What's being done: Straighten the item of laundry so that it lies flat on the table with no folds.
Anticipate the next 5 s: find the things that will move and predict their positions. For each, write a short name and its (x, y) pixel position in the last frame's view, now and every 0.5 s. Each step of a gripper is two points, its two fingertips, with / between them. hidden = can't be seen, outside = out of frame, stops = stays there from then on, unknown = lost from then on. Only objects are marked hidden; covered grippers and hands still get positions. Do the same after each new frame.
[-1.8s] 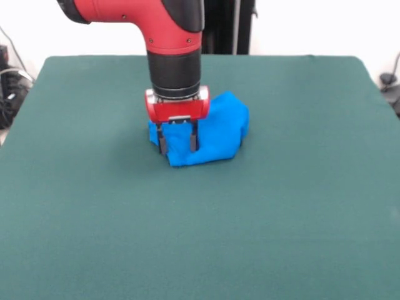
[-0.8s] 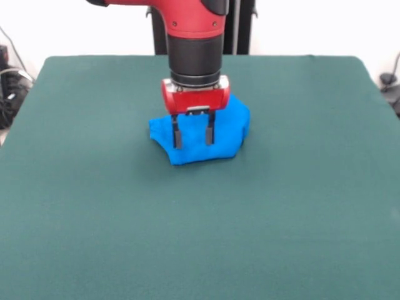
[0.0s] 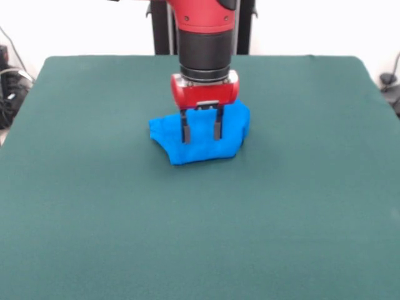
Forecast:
gripper: (215, 139)/(193, 142) (228, 140)/(206, 142) (213, 140)/(190, 142) (198, 140)/(175, 141) (191, 141)/(168, 142) (185, 150)/(162, 151) (180, 157)/(158, 158) (182, 158)/(159, 160) (182, 159)/(160, 161) stops

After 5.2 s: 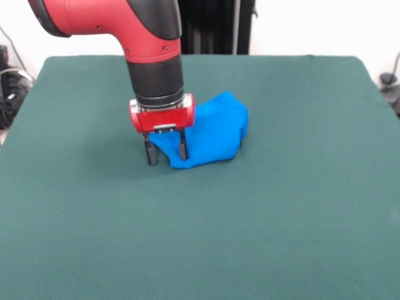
blue cloth: (201, 130) (201, 130) (203, 129) (206, 127) (206, 127) (205, 127) (205, 127) (207, 125) (210, 121) (221, 109) (225, 84)
gripper: (184, 160)/(161, 163) (184, 160)/(162, 163) (188, 158)/(165, 161) (195, 155)/(173, 158) (196, 155)/(173, 158) (188, 155)/(185, 155) (186, 154)/(186, 154) (186, 147)/(186, 147) (209, 115)/(209, 115) (243, 90)/(243, 90) (251, 64)/(251, 64)

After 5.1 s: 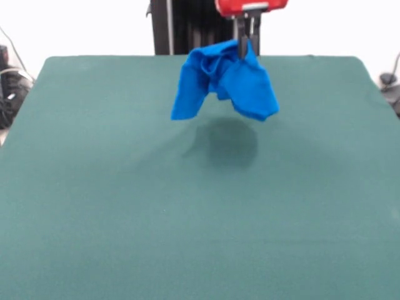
blue cloth: (226, 79) (226, 63) (226, 55) (226, 61) (223, 87) (214, 135) (189, 164) (179, 171) (169, 190) (177, 220) (191, 236)
gripper: (252, 62)/(252, 62) (253, 34)/(253, 34) (254, 26)/(254, 26) (253, 29)/(253, 29) (251, 56)/(251, 56) (237, 114)/(237, 114) (218, 140)/(218, 140) (203, 140)/(203, 140) (194, 155)/(194, 155) (199, 196)/(199, 196) (219, 217)/(219, 217)

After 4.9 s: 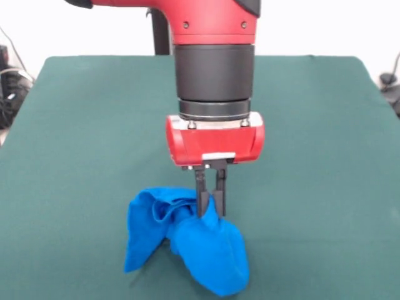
blue cloth: (188, 238) (209, 218) (233, 191) (237, 186) (234, 187) (246, 182) (252, 184) (251, 167) (241, 149) (233, 138) (230, 126)
gripper: (213, 217)/(213, 217) (247, 200)/(247, 200) (281, 162)/(281, 162) (271, 158)/(271, 158) (268, 158)/(268, 158) (285, 156)/(285, 156) (288, 160)/(288, 160) (275, 162)/(275, 162) (267, 140)/(267, 140) (265, 118)/(265, 118) (258, 96)/(258, 96)

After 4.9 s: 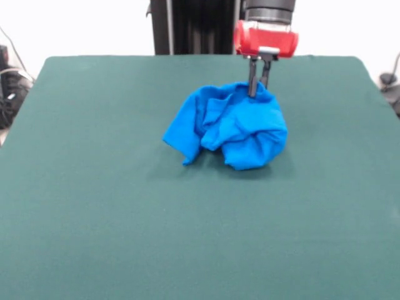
blue cloth: (229, 124) (233, 131) (233, 131) (233, 132) (234, 138) (234, 141) (234, 141) (234, 141) (234, 141) (234, 141) (239, 139)
gripper: (260, 98)/(260, 98) (268, 93)/(246, 91) (267, 91)/(245, 88) (264, 92)/(242, 90) (268, 106)/(245, 103) (278, 121)/(251, 118) (283, 125)/(253, 123) (274, 141)/(244, 138) (232, 169)/(203, 165) (219, 180)/(193, 177) (243, 163)/(218, 161)

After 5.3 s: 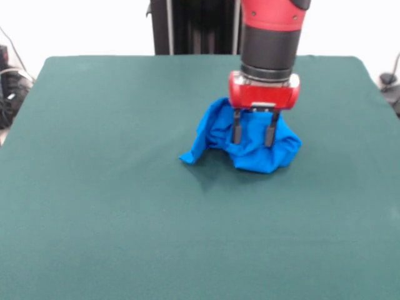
blue cloth: (246, 136) (247, 133) (248, 134) (247, 131) (249, 127) (252, 126) (254, 126) (258, 127) (262, 128) stops
gripper: (263, 147)/(239, 145) (277, 142)/(253, 141) (281, 143)/(257, 142) (280, 136)/(256, 134) (287, 123)/(264, 121) (292, 119)/(268, 118) (309, 116)/(286, 115) (321, 102)/(298, 99) (331, 73)/(309, 70) (334, 66)/(312, 62) (311, 92)/(286, 87)

